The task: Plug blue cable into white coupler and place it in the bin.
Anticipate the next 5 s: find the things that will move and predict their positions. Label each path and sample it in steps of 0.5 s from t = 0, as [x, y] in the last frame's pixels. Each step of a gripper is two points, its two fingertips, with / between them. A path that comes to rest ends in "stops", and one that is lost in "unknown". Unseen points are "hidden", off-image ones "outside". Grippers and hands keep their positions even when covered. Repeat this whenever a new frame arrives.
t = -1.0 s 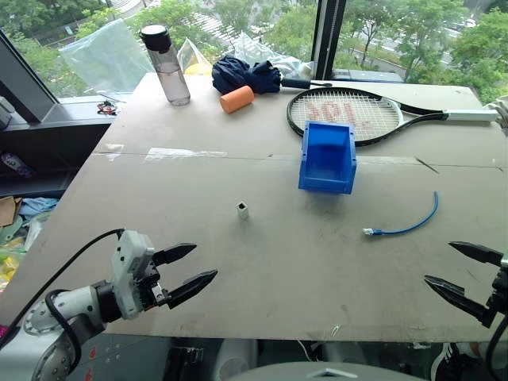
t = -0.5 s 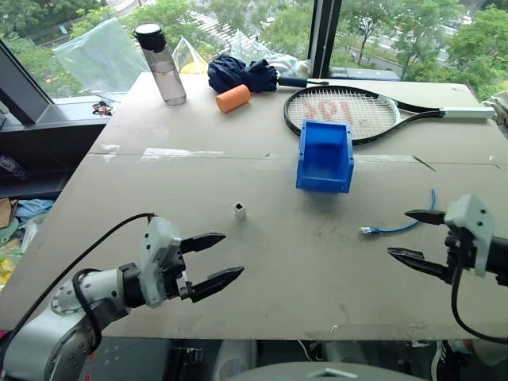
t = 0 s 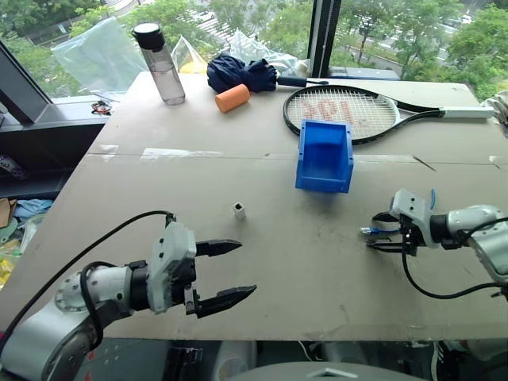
blue network cable: [406, 225] [384, 225] [363, 226] [342, 227] [337, 223] [337, 214] [343, 190] [351, 178] [357, 177] [366, 175] [366, 173]
left gripper: [242, 244]/[257, 286] [247, 249]/[260, 295] [266, 234]/[279, 274] [286, 218]/[298, 253] [299, 222]/[307, 242] [301, 225]/[305, 230] [304, 210]/[306, 216] [307, 207]/[310, 211] [277, 200]/[289, 210] [237, 192]/[258, 210] [237, 198]/[255, 213]
right gripper: [371, 218]/[366, 244] [345, 227]/[345, 234] [351, 229]/[346, 251] [357, 231]/[346, 269] [359, 232]/[342, 268] [344, 225]/[326, 249] [310, 198]/[300, 208] [303, 194]/[299, 197] [311, 190]/[308, 193] [321, 184]/[317, 187] [320, 183]/[317, 186]

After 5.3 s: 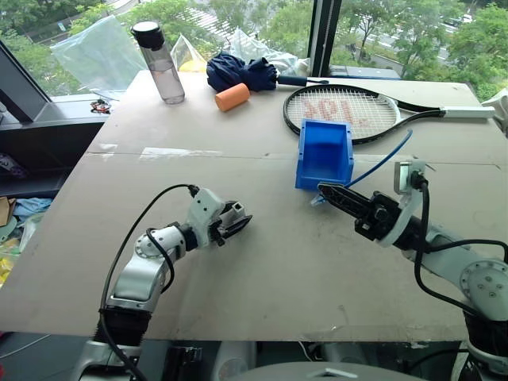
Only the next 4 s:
blue network cable: [367, 172] [369, 160] [348, 157] [320, 161] [301, 164] [290, 165] [292, 165] [328, 121] [341, 116]
white coupler: [240, 210] [263, 210] [282, 215] [283, 221] [282, 224] [281, 225] [281, 225] [305, 177] [321, 157]
left gripper: [237, 202]/[253, 215] [266, 205]/[273, 215] [285, 211]/[290, 222] [287, 217]/[290, 230] [284, 221]/[287, 233] [283, 221]/[286, 233] [282, 219]/[286, 233] [263, 200]/[280, 221] [252, 187]/[277, 211]
right gripper: [320, 183]/[317, 186] [316, 178]/[314, 183] [301, 190]/[297, 195] [287, 201]/[284, 207] [277, 207]/[275, 214] [273, 210]/[271, 218] [275, 208]/[273, 216] [304, 156]/[302, 161] [345, 124]/[333, 137]

